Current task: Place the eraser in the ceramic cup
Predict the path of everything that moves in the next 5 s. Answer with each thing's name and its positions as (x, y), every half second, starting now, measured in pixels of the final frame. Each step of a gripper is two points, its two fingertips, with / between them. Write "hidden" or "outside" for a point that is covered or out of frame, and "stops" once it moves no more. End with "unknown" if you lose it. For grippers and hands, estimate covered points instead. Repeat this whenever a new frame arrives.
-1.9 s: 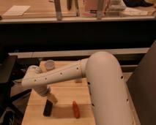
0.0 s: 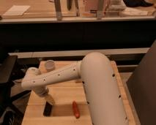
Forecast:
robot gripper: (53, 105)/(48, 101) (52, 105)/(48, 101) (52, 104)/(48, 100) (51, 103)/(47, 99) (50, 99)/(46, 95) (49, 95)/(45, 92) (49, 95)/(45, 92) (49, 96)/(46, 93) (50, 97)/(46, 93) (50, 97)/(47, 93) (51, 98)/(47, 94)

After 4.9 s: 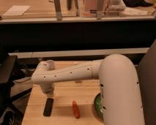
black rectangular eraser: (49, 107) (49, 107) (49, 107) (49, 107) (49, 106) (49, 106) (49, 105) (49, 104) (48, 103) (48, 101) (47, 100)
robot gripper: (51, 98)/(47, 94) (51, 98)/(47, 94) (50, 99)/(47, 96) (51, 101)/(47, 97) (51, 103)/(47, 99) (51, 105)/(47, 101) (52, 107)/(47, 103) (51, 107)/(47, 103) (50, 105)/(47, 102) (50, 104)/(46, 100) (49, 102)/(46, 99)

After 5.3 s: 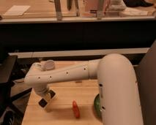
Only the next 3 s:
black rectangular eraser: (47, 99) (48, 95) (49, 92) (51, 90) (54, 88) (58, 86) (60, 85)
robot gripper: (49, 101)/(45, 98) (49, 97)/(46, 94) (50, 94)/(47, 91) (52, 93)/(48, 90) (55, 91)/(52, 88) (59, 89)/(56, 86) (62, 88)/(58, 84)

